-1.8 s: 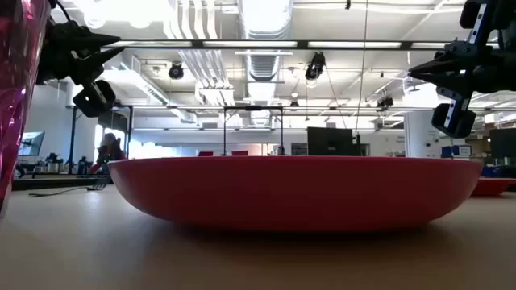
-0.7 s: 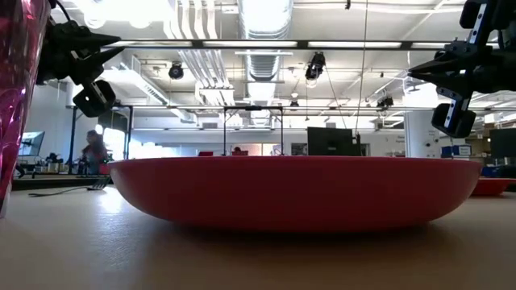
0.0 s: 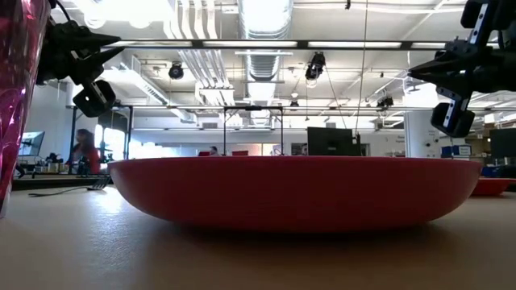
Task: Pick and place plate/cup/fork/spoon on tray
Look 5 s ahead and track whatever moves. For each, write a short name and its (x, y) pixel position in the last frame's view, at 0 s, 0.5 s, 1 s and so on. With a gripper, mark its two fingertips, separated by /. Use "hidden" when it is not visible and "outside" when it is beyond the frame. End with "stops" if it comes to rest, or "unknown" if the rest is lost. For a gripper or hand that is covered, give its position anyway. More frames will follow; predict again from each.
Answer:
robot's left gripper: (119, 48)/(117, 43) (119, 48)/(117, 44) (120, 48)/(118, 44) (119, 22)/(116, 17) outside outside outside outside outside outside outside
robot's right gripper: (411, 85)/(411, 86) (411, 85)/(411, 86) (411, 85)/(411, 86) (411, 85)/(411, 86) outside outside outside/(323, 5) (376, 68)/(371, 90) (378, 126)/(370, 142) (354, 159)/(348, 168) (344, 168)/(340, 175)

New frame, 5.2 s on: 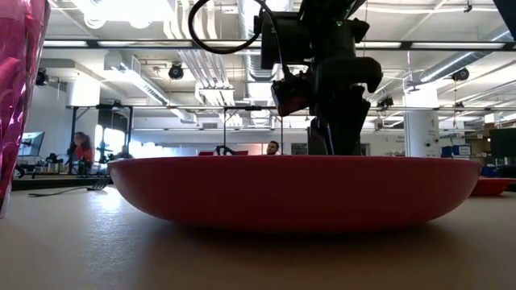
red round plate: (295, 193) (295, 193) (295, 193) (312, 168) (366, 191) (309, 143) (321, 119) (357, 105) (385, 109) (398, 141) (405, 156)
robot's right gripper: (344, 169)/(339, 175) (347, 172)/(340, 181) (346, 193)/(341, 200) (346, 197)/(342, 203) (336, 194)/(336, 195) (284, 124)/(284, 124) (301, 71)/(301, 71) (356, 58)/(356, 58) (389, 99)/(389, 99) (411, 128)/(411, 128) (417, 145)/(417, 145)

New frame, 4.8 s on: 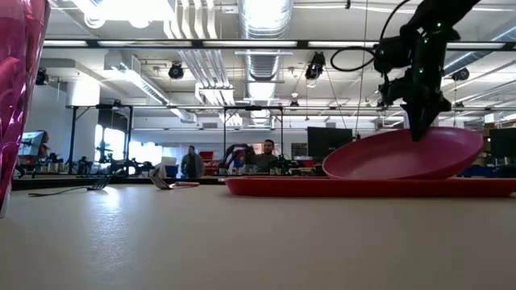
red round plate: (403, 155) (407, 159) (404, 176) (404, 176) (404, 176) (404, 176) (404, 176) (404, 176) (404, 176) (404, 176) (382, 176)
robot's right gripper: (413, 141)/(414, 141) (418, 147)/(419, 147) (411, 145)/(415, 146) (333, 47)/(334, 55) outside outside/(292, 4) outside (348, 121)/(348, 121) (347, 156)/(347, 157) (356, 167)/(356, 167) (325, 176)/(325, 176)

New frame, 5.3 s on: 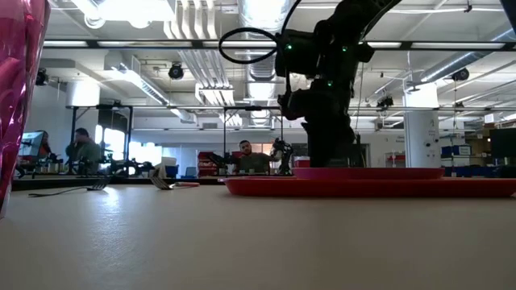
red round plate: (368, 176) (364, 176) (360, 176) stops
robot's left gripper: outside outside outside (145, 28)/(145, 22) (175, 113)/(180, 107) (183, 154)/(192, 152) (151, 141)/(158, 140) (104, 141)/(109, 141) (102, 169)/(107, 169) (103, 181)/(107, 182) (101, 187)/(104, 188)
robot's right gripper: (313, 173)/(314, 173) (280, 160)/(280, 160) (301, 168)/(301, 168) (239, 39)/(239, 39) outside outside outside outside outside outside outside

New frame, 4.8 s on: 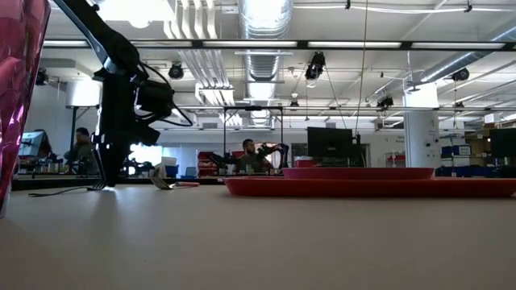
silver metal fork: (73, 188) (73, 188) (100, 184) (128, 167) (156, 149) (207, 103) (241, 101) (248, 120) (255, 143) (262, 160) (264, 169)
robot's left gripper: (108, 186)/(113, 187) (100, 187)/(103, 188) (105, 190)/(106, 190) (110, 191)/(110, 191) (163, 138)/(163, 138) (200, 84)/(200, 84) (239, 76)/(239, 76) (254, 91)/(254, 91) (262, 115)/(262, 115) (268, 133)/(268, 133) (267, 158)/(267, 158)

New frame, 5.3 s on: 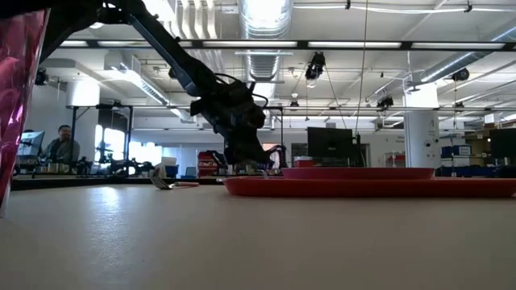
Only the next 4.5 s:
robot's left gripper: (266, 157)/(266, 157) (262, 157)/(262, 157) (260, 160)/(260, 160) (263, 159)/(264, 155) (267, 143)/(267, 136) (258, 50)/(255, 41) outside outside outside outside
robot's right gripper: outside outside outside outside outside outside (352, 58)/(352, 58) (372, 133)/(373, 133) (366, 165)/(366, 165) (371, 186)/(371, 186)

